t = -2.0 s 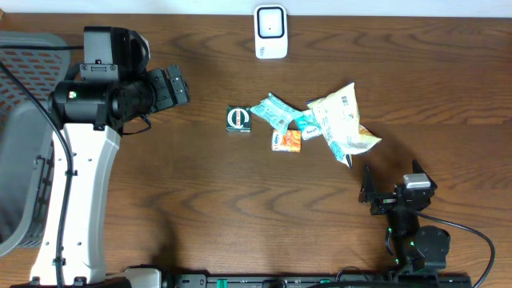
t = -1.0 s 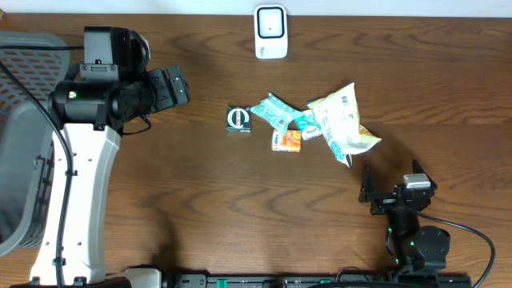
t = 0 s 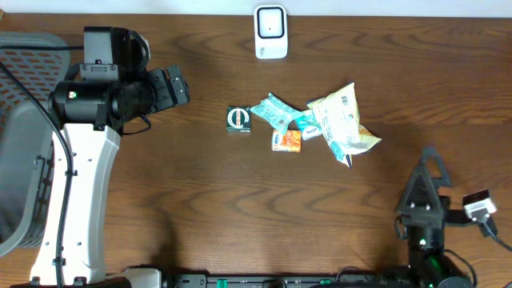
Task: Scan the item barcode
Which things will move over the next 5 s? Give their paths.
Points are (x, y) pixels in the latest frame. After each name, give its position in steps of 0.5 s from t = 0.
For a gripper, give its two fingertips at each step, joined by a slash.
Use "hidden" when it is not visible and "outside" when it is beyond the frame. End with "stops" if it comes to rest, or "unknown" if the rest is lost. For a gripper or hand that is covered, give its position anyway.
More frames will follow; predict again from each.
yellow snack bag: (342, 125) (342, 125) (342, 125) (342, 125) (347, 125) (364, 126) (366, 128) (334, 128) (335, 124) (332, 123) (305, 71)
right gripper: (426, 152)/(430, 147) (397, 140)/(402, 131) (369, 129)/(373, 114) (340, 117)/(345, 98) (340, 120)/(346, 111) (359, 114)/(362, 111) (358, 112)/(363, 110) (330, 118)/(335, 114) (333, 114)/(341, 98) (330, 122)/(333, 107) (306, 83)/(308, 73)

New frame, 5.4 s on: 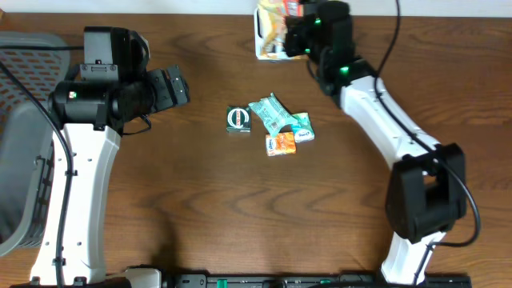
yellow snack bag: (280, 24) (273, 34) (282, 35) (342, 51) (447, 82) (495, 97) stops
small teal tissue pack: (302, 127) (302, 127) (302, 127) (302, 127) (302, 127) (302, 127) (302, 127) (302, 128) (308, 120) (313, 105) (324, 114)
right gripper: (285, 45)/(286, 38) (274, 53)/(275, 46) (281, 51)/(282, 44) (330, 58)/(332, 49) (416, 75)/(421, 59) (398, 92)/(405, 73) (303, 110)/(311, 92) (301, 128)/(307, 116) (310, 121)/(312, 117) (313, 107)/(314, 102) (322, 117)/(323, 105)

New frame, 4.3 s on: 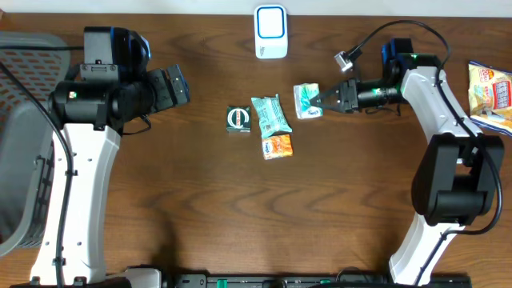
small teal tissue pack: (308, 101) (320, 110) (331, 119) (332, 120) (331, 121) (327, 124) (320, 128) (314, 132) (312, 134) (313, 132) (314, 105)
right gripper: (310, 103)/(310, 101) (318, 113)/(319, 104) (327, 123)/(328, 107) (326, 126)/(329, 113) (324, 128)/(330, 120) (326, 126)/(332, 121) (330, 124)/(334, 119) (333, 122)/(337, 118) (321, 126)/(326, 119) (309, 129)/(313, 122) (313, 103)/(314, 101)

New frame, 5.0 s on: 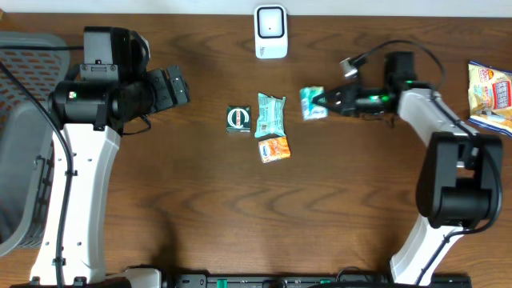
small teal tissue pack: (314, 103) (304, 116) (296, 102) (294, 30) hidden hidden hidden (454, 92) stops
right gripper: (313, 102)/(314, 99) (303, 114)/(305, 111) (293, 101)/(296, 97) (280, 33)/(283, 27) (267, 22)/(272, 17) (266, 24)/(271, 18) (379, 42)/(382, 35) (443, 91)/(450, 83) (362, 78)/(376, 62) (326, 92)/(338, 80) (291, 106)/(299, 97)

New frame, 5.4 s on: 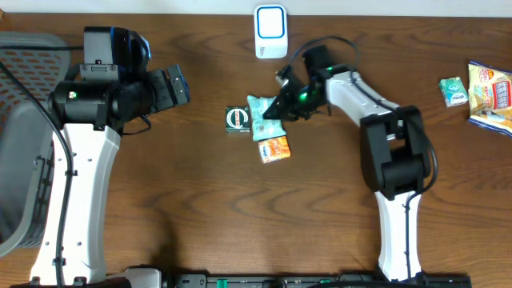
light teal wipes packet: (266, 117) (279, 86) (292, 61) (297, 37) (288, 9) (259, 9) (317, 12) (434, 78) (460, 95) stops
right gripper: (263, 117)/(269, 111) (277, 87)/(279, 83) (290, 63)/(290, 59) (289, 42)/(292, 38) (278, 16)/(283, 13) (260, 16)/(266, 12) (309, 14)/(315, 12) (423, 80)/(429, 77) (392, 108)/(397, 101) (322, 123)/(326, 111) (267, 137)/(269, 122)

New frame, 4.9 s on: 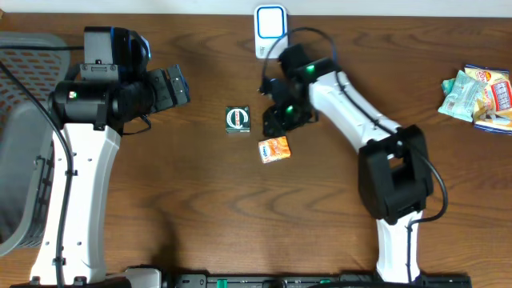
orange tissue pack: (274, 150) (278, 158) (281, 166) (279, 155) (278, 143) (309, 96) (310, 89) (298, 102) hidden hidden hidden
right gripper: (266, 134)/(269, 118) (270, 148)/(270, 135) (274, 161)/(271, 151) (275, 152)/(274, 145) (276, 143)/(278, 139) (306, 97)/(307, 95) (307, 90)/(307, 87) (292, 97)/(293, 95) (280, 68)/(283, 64) (269, 38)/(274, 34) (278, 28)/(283, 23)

